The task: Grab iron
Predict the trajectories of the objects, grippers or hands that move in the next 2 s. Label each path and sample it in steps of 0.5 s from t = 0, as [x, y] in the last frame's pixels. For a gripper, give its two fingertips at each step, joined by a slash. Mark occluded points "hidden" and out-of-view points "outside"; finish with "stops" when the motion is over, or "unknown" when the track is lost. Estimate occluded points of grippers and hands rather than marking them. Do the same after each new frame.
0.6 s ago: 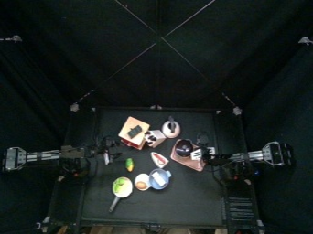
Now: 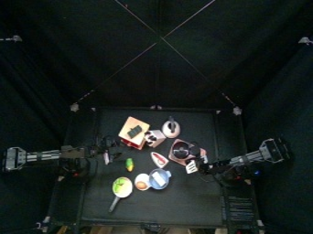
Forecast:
right gripper: [187, 170]/[197, 162] [176, 178]/[187, 164] [168, 175]/[179, 160] [163, 172]/[174, 158] [161, 172]/[173, 159]

